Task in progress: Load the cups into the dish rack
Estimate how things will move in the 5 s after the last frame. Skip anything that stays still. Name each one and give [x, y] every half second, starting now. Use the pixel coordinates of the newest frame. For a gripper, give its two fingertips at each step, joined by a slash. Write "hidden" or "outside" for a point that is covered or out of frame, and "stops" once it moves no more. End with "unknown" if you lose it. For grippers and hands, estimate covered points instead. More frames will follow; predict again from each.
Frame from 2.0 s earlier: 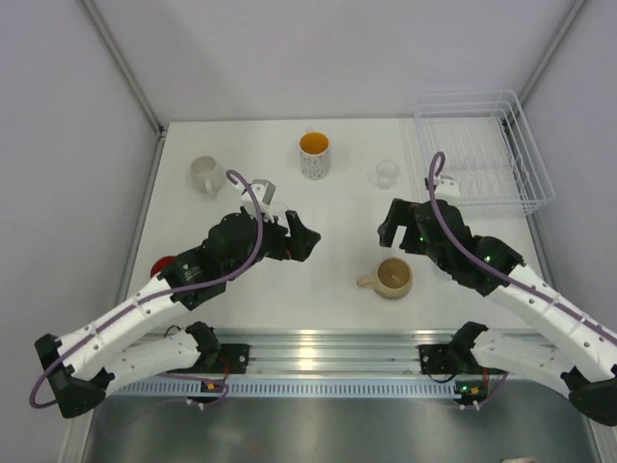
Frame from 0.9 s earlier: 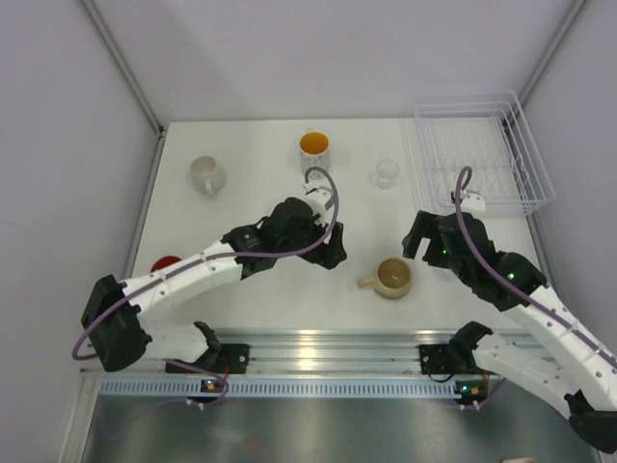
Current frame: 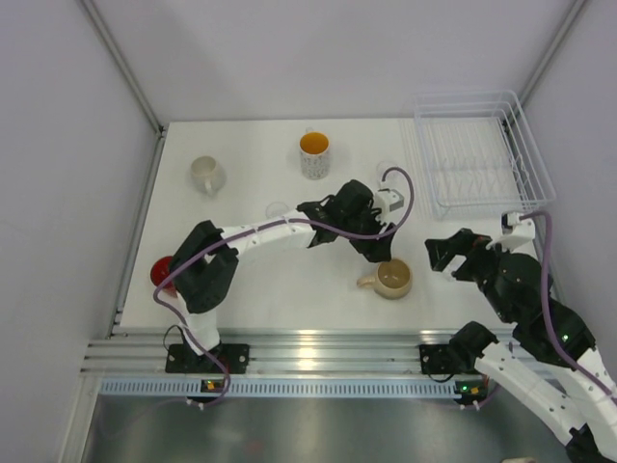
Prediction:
tan round mug: [390, 279] [390, 279] [388, 280] [385, 253] [381, 223] [376, 201] [375, 201] [376, 201] [386, 201] [409, 170] [450, 111]
robot's left gripper: [377, 245]/[390, 259] [381, 256]/[391, 267] [382, 268]/[384, 269] [372, 233]/[373, 234] [376, 211]/[377, 210] [375, 197]/[376, 196] [374, 198]/[375, 198] [375, 199]/[375, 198] [370, 204]/[375, 199] [328, 209]/[348, 202] [285, 227]/[312, 228]
robot's right gripper: [429, 239]/[462, 244] [433, 241]/[465, 246] [419, 249]/[450, 253] [405, 252]/[432, 249] [389, 258]/[403, 251] [374, 242]/[385, 233] [362, 230]/[370, 224] [361, 227]/[366, 224] [371, 227]/[374, 227] [393, 212]/[397, 212] [447, 130]/[452, 132]

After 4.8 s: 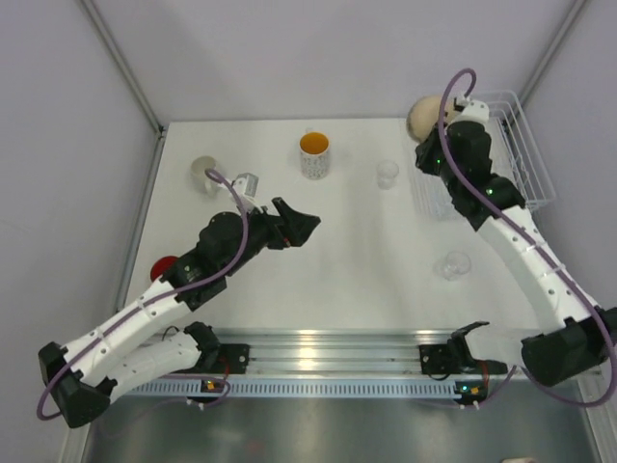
tan round mug: [431, 120] [489, 95] [494, 104] [489, 116] stops
robot's left gripper: [292, 220]/[318, 218] [284, 235]/[311, 238] [286, 239]/[313, 241] [287, 239]/[314, 242] [288, 241]/[315, 243] [290, 243]/[317, 245] [286, 237]/[313, 239] [275, 218]/[306, 220] [236, 211]/[268, 200] [181, 231]/[207, 208] [171, 261]/[193, 236]
robot's right gripper: [421, 148]/[426, 150] [481, 110]/[486, 112] [481, 128]/[485, 130] [476, 138]/[481, 139] [480, 141]/[486, 144] [484, 129]/[497, 135] [480, 112]/[507, 129] [399, 147]/[430, 153] [380, 207]/[410, 206] stops

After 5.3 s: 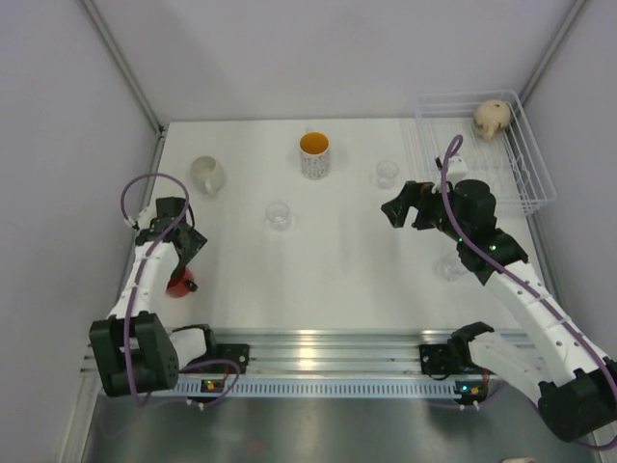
red mug: [172, 276] [189, 273] [212, 247] [236, 214] [266, 202] [294, 203] [291, 196] [292, 192] [295, 193] [297, 196] [310, 198]
robot's left gripper: [177, 270]/[195, 249] [196, 262]/[197, 260] [224, 241]/[225, 239] [234, 200]/[235, 199] [281, 200]/[282, 200] [301, 202]/[302, 202] [294, 196]/[295, 196] [293, 191]/[294, 192] [296, 195]/[297, 196] [297, 198]/[298, 199] [300, 200]/[303, 211]
robot's right gripper: [383, 206]/[413, 203] [383, 206]/[413, 203] [372, 210]/[398, 206] [333, 228]/[341, 228] [304, 221]/[308, 223] [294, 227]/[295, 228] [303, 226]/[306, 226] [298, 227]/[300, 228] [288, 224]/[288, 225] [287, 225]/[287, 226] [297, 232]/[297, 232]

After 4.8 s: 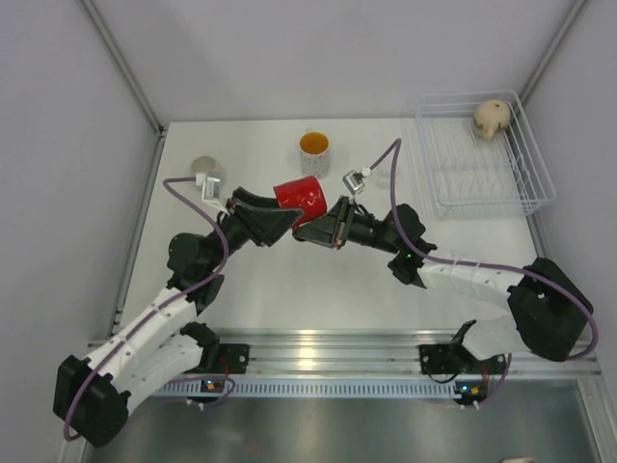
red mug: [301, 201] [330, 194] [421, 142] [455, 108] [460, 102] [452, 112] [449, 117] [448, 120] [448, 121] [448, 121] hidden
robot's left gripper: [300, 201]/[302, 208] [300, 201]/[305, 212] [297, 210]/[309, 216] [288, 223]/[307, 229] [285, 229]/[305, 235] [288, 231]/[308, 235] [290, 231]/[310, 235] [292, 232]/[311, 236] [292, 233]/[311, 236] [280, 222]/[303, 225] [262, 201]/[292, 200]
robot's right gripper: [293, 231]/[293, 232] [320, 220]/[320, 220] [405, 164]/[406, 165] [453, 121]/[455, 123] [453, 123]/[455, 124] [446, 137]/[449, 138] [441, 146]/[444, 146] [443, 135]/[448, 135] [442, 135]/[450, 135] [440, 125]/[471, 130] [388, 161]/[420, 159]

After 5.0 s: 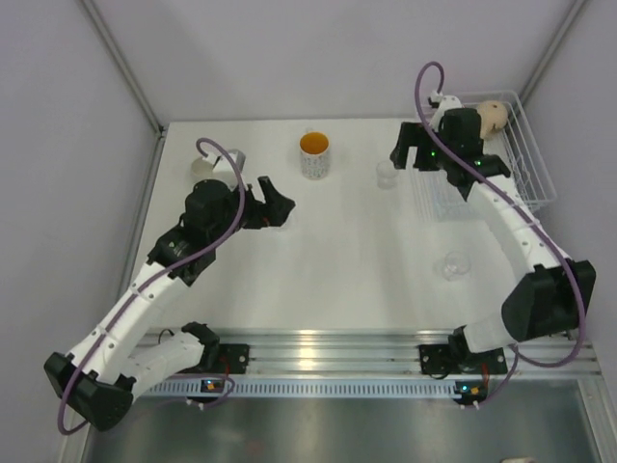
off-white speckled mug: [207, 175] hidden [207, 175] [207, 175] [207, 175] [208, 176] [217, 166] [242, 159] [276, 163] [304, 170] [302, 174]
robot's left gripper: [263, 203]/[292, 202] [224, 171]/[256, 162] [209, 156]/[233, 150] [206, 160]/[228, 158] [215, 170]/[229, 168] [220, 176]/[222, 175] [228, 171]/[230, 171] [250, 138]/[251, 138] [283, 146]/[283, 146] [300, 162]/[300, 162] [299, 170]/[298, 170]
robot's right gripper: [392, 156]/[425, 155] [376, 212]/[403, 204] [380, 218]/[406, 206] [380, 220]/[407, 207] [381, 219]/[408, 206] [380, 219]/[408, 207] [378, 220]/[405, 208] [362, 213]/[382, 205] [336, 205]/[349, 200] [319, 206]/[328, 199] [300, 208]/[306, 200]

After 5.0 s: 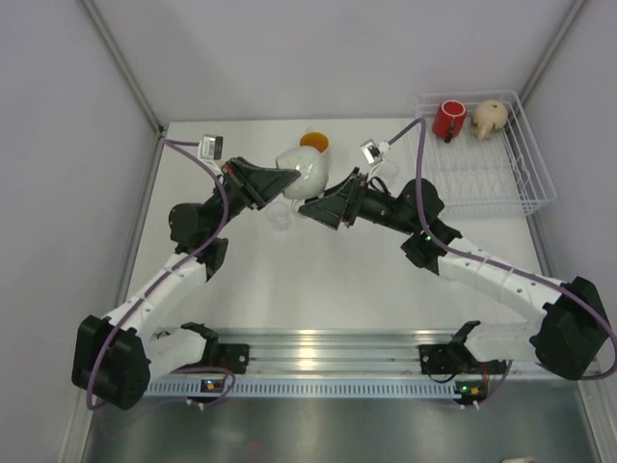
off-white speckled mug: [302, 175] [303, 176] [304, 182] [308, 185] [331, 182] [402, 139] [456, 106] hidden hidden hidden hidden
robot's left gripper: [299, 170]/[298, 170] [299, 175]/[298, 175] [299, 185]/[299, 185] [304, 191]/[299, 197] [306, 193]/[298, 206] [288, 201]/[295, 216] [274, 213]/[298, 221] [263, 202]/[292, 209] [247, 201]/[279, 209] [242, 201]/[275, 208] [239, 200]/[273, 207]
robot's right gripper: [299, 208]/[305, 200] [293, 210]/[295, 207] [296, 217]/[296, 216] [298, 219]/[298, 218] [319, 215]/[320, 214] [382, 166]/[386, 167] [449, 126]/[453, 129] [486, 123]/[489, 126] [493, 134]/[496, 137] [491, 142]/[494, 145] [486, 151]/[489, 154]

